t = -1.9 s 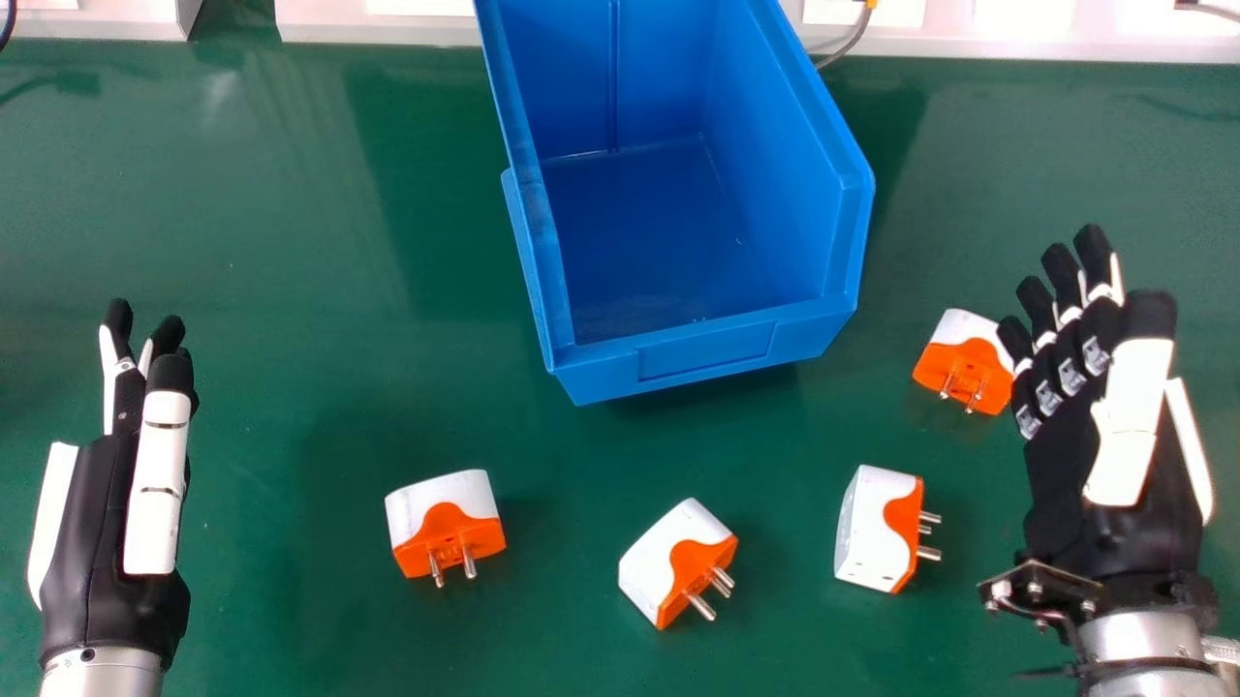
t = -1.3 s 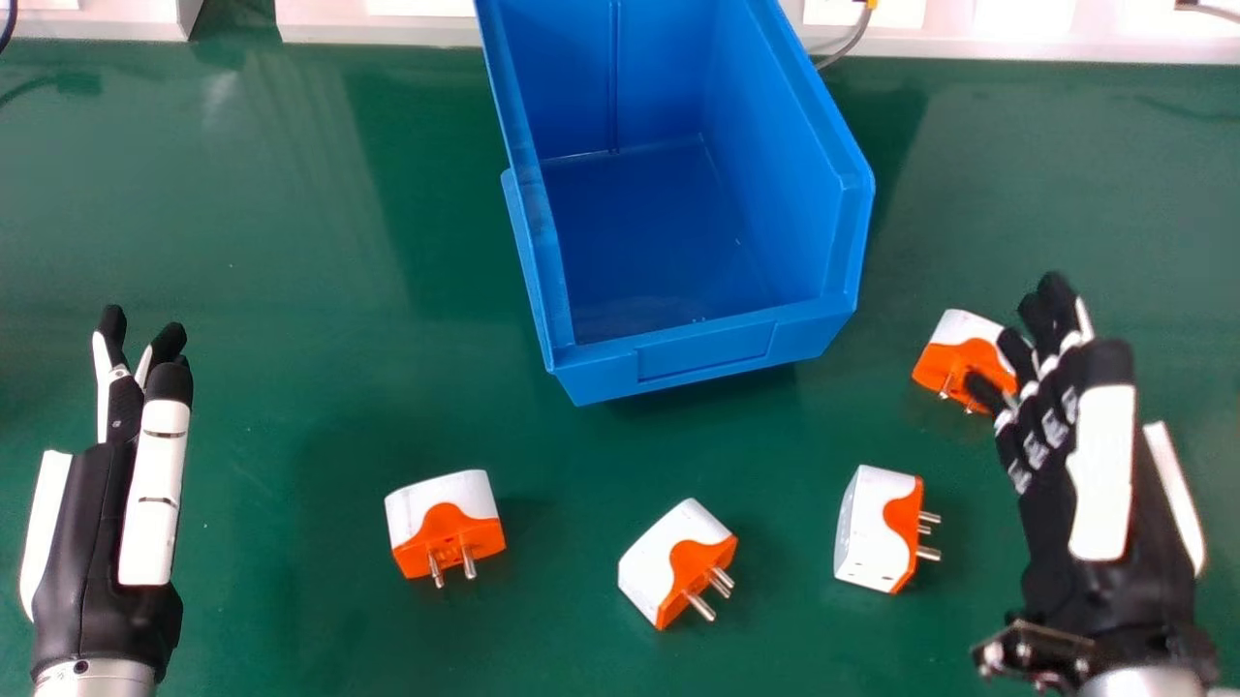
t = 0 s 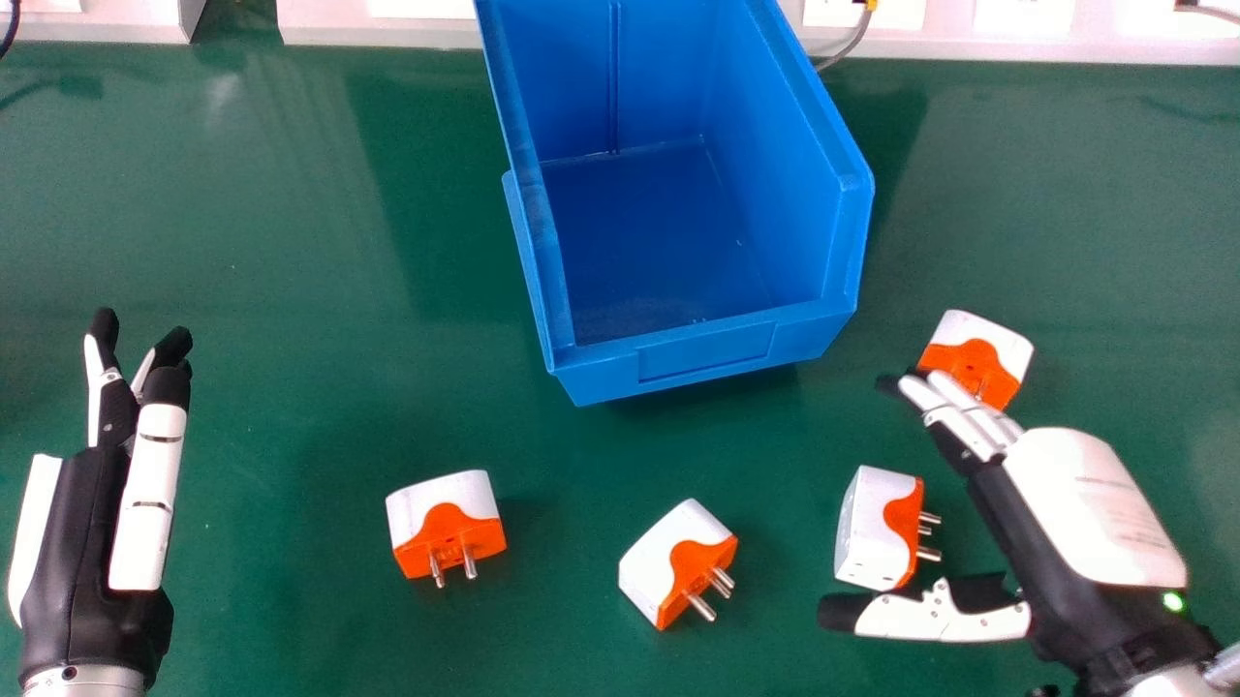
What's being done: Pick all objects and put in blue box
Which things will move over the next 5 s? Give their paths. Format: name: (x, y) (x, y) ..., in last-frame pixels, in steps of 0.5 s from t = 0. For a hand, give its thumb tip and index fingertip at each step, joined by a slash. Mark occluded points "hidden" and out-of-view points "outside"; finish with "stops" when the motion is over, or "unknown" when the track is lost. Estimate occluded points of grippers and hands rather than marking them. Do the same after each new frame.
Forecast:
white and orange plug adapter: (882, 529) (882, 529) (881, 526) (878, 521) (875, 516) (875, 511) (876, 504) (850, 468) (796, 323) (730, 170) (695, 130)
left robot hand: (169, 372)/(105, 316) (169, 372)/(101, 318) (165, 370)/(92, 316) (158, 368)/(81, 313) (159, 367)/(81, 311) (159, 363)/(79, 306) (159, 350)/(80, 290) (162, 350)/(82, 290) (164, 348)/(85, 289) (166, 352)/(84, 294) (165, 359)/(83, 301)
right robot hand: (825, 612)/(883, 383) (825, 625)/(868, 422) (830, 612)/(863, 424) (833, 585)/(858, 401) (838, 578)/(852, 402) (842, 577)/(849, 428) (841, 580)/(846, 440) (812, 554)/(816, 395) (762, 417)/(755, 247) (704, 261)/(689, 99) (675, 212)/(664, 70)

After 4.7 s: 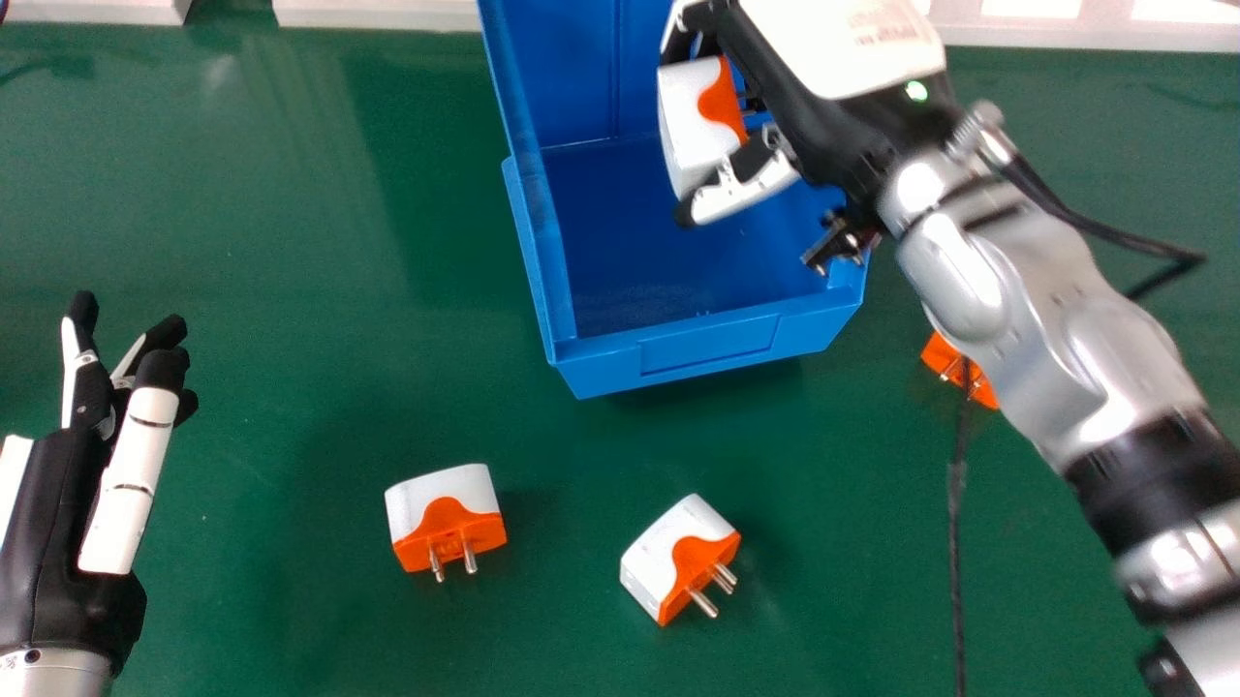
white and orange plug adapter: (705, 126) (692, 142) (698, 198) (716, 258) (723, 279) stops
right robot hand: (682, 213)/(666, 58) (673, 220)/(663, 84) (669, 256)/(661, 119) (624, 240)/(634, 74) (573, 182)/(599, 0) (608, 363)/(622, 140) (643, 543)/(645, 281) (666, 631)/(644, 375) (680, 656)/(627, 439) (686, 667)/(613, 480) (686, 668)/(601, 507)

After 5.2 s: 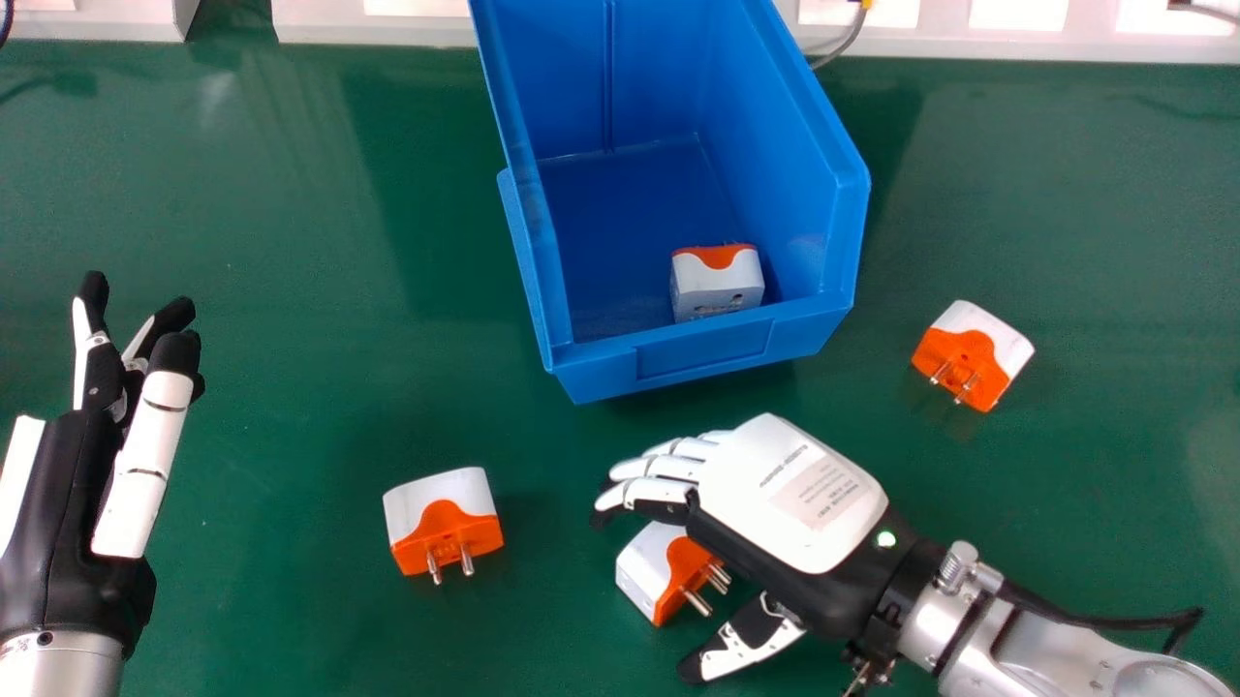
white and orange plug adapter: (678, 563) (715, 573) (743, 548) (768, 514) (758, 318) (713, 132) (708, 133) (708, 177) (687, 187) (656, 175) (636, 172)
left robot hand: (178, 339)/(93, 279) (175, 339)/(93, 277) (175, 336)/(93, 275) (176, 334)/(93, 273) (176, 333)/(93, 271) (179, 335)/(93, 271) (184, 339)/(96, 274) (192, 338)/(104, 271) stops
right robot hand: (686, 668)/(597, 517) (683, 652)/(644, 543) (689, 622)/(668, 512) (698, 588)/(686, 466) (672, 386)/(677, 259) (637, 194)/(646, 76) (644, 188)/(652, 88) (651, 210)/(654, 125) (626, 201)/(636, 99) (585, 177)/(610, 37) (588, 210)/(616, 23)

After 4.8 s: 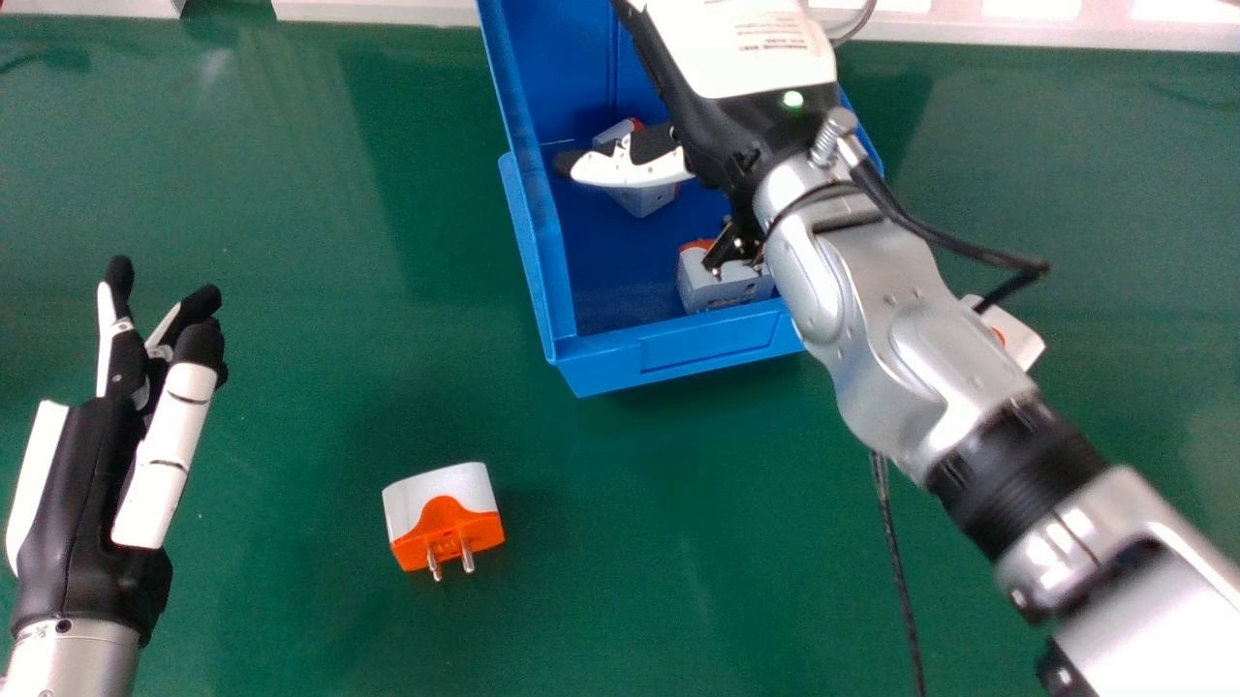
left robot hand: (201, 329)/(120, 263) (182, 339)/(99, 279) (176, 343)/(89, 283) (180, 348)/(89, 287) (190, 345)/(99, 282) (191, 345)/(99, 281) (189, 347)/(98, 283) (185, 348)/(95, 284) stops
right robot hand: (560, 163)/(595, 0) (630, 281)/(647, 58) (701, 490)/(717, 261) (887, 457)/(965, 246) (928, 413)/(1043, 208) (915, 408)/(1037, 226) (923, 402)/(1020, 261) (929, 401)/(1013, 270) (935, 399)/(1006, 279) (926, 387)/(986, 277) (902, 358)/(959, 276)

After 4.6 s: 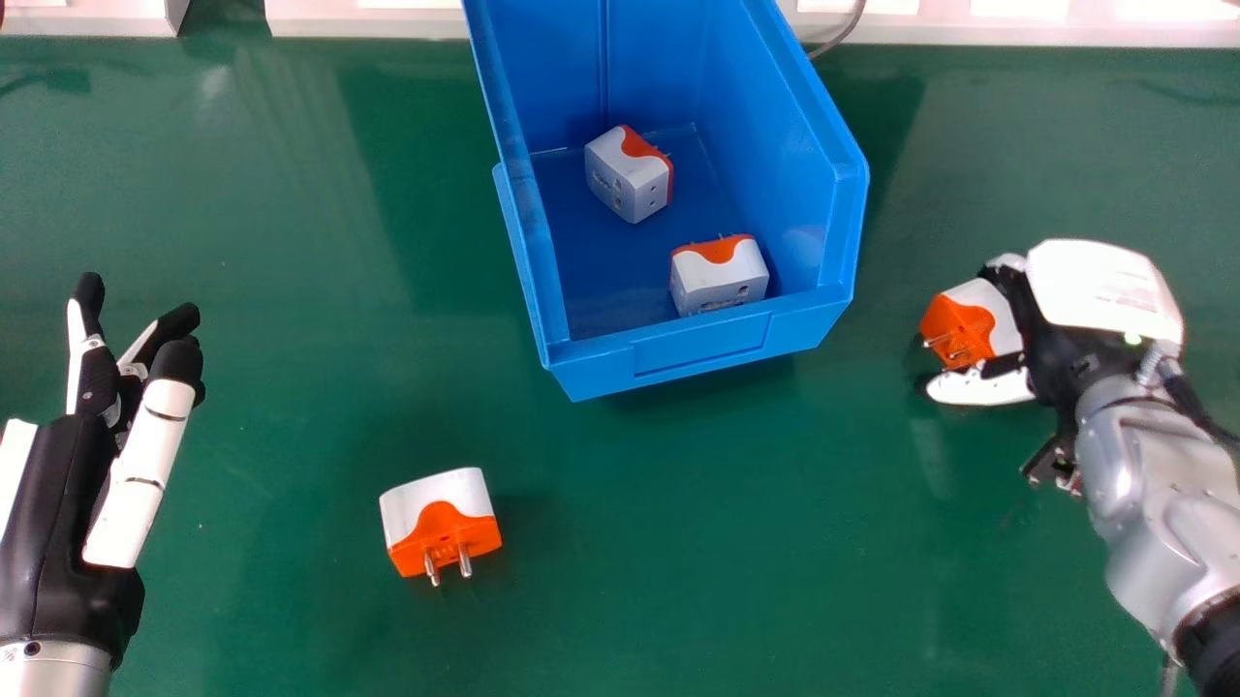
white and orange plug adapter: (975, 331) (978, 336) (987, 351) (997, 370) (1001, 374) (1008, 385) (1016, 385) (1023, 379) (1030, 372) (1026, 363) (1016, 351)
right robot hand: (922, 383)/(980, 275) (897, 352)/(954, 276) (893, 338)/(943, 282) (912, 345)/(952, 290) (906, 345)/(968, 271) (884, 346)/(1005, 227) (889, 355)/(1014, 231) (911, 368)/(1006, 268) (933, 382)/(997, 305) (932, 381)/(989, 308) (917, 370)/(982, 290)

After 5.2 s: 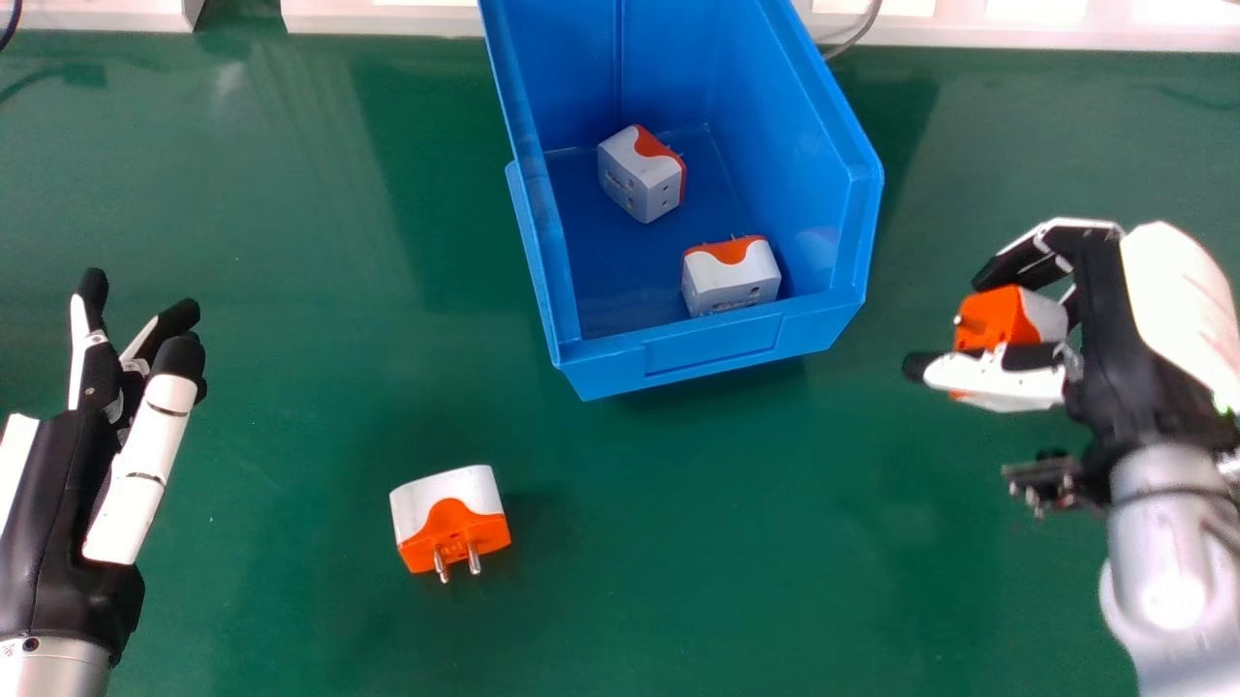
white and orange plug adapter: (1011, 347) (932, 407) (802, 288) (715, 164) (660, 157) (674, 217) (669, 232) (651, 228) (612, 209) (588, 200) (585, 206)
left robot hand: (182, 341)/(93, 275) (178, 341)/(89, 275) (196, 335)/(105, 269) (201, 333)/(110, 266) (206, 332)/(114, 263) (215, 337)/(121, 263) stops
right robot hand: (911, 366)/(978, 283) (825, 457)/(889, 341) (701, 356)/(754, 221) (629, 237)/(666, 113) (596, 224)/(613, 116) (620, 271)/(626, 176) (621, 287)/(622, 194) (608, 274)/(618, 161) (578, 227)/(612, 60) (574, 294)/(606, 83) (607, 529)/(602, 291)

